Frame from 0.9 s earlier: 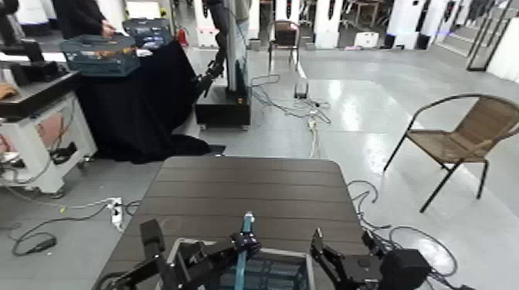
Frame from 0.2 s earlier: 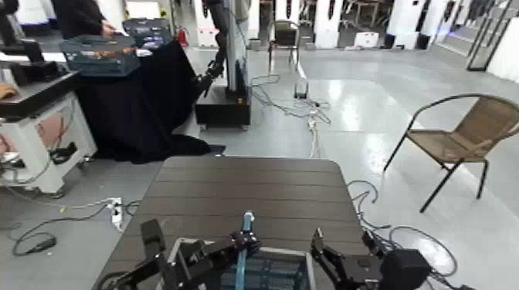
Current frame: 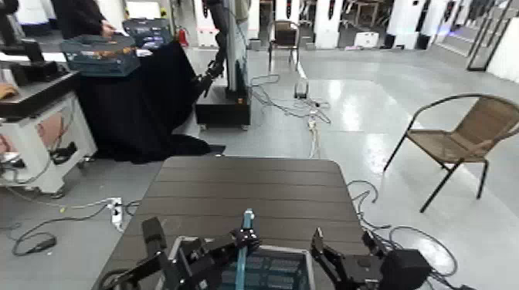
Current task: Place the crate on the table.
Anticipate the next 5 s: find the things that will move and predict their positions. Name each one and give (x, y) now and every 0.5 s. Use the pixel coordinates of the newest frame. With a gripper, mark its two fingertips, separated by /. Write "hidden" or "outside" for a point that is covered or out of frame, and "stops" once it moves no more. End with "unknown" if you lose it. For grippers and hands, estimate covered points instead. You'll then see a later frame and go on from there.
blue plastic crate: (242, 280) (244, 270) (247, 257) (251, 246) stops
robot's left gripper: (255, 237)/(255, 235) (257, 222)/(257, 219) (262, 210)/(261, 207) (263, 196)/(263, 194) (261, 192)/(261, 190) (260, 192)/(260, 190) (260, 194)/(259, 191) (258, 202)/(255, 186) (237, 208)/(235, 183) (193, 197)/(205, 179) (146, 189)/(175, 180)

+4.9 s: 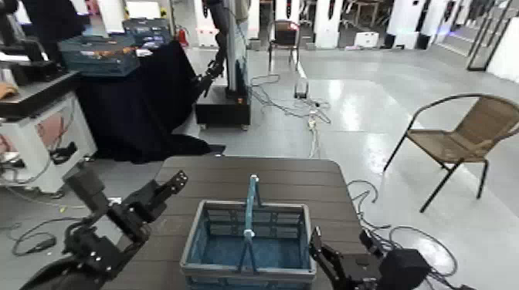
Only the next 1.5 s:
robot's left gripper: (155, 186)/(181, 176) (121, 215)/(163, 208) (116, 242)/(168, 235) (121, 249)/(175, 243)

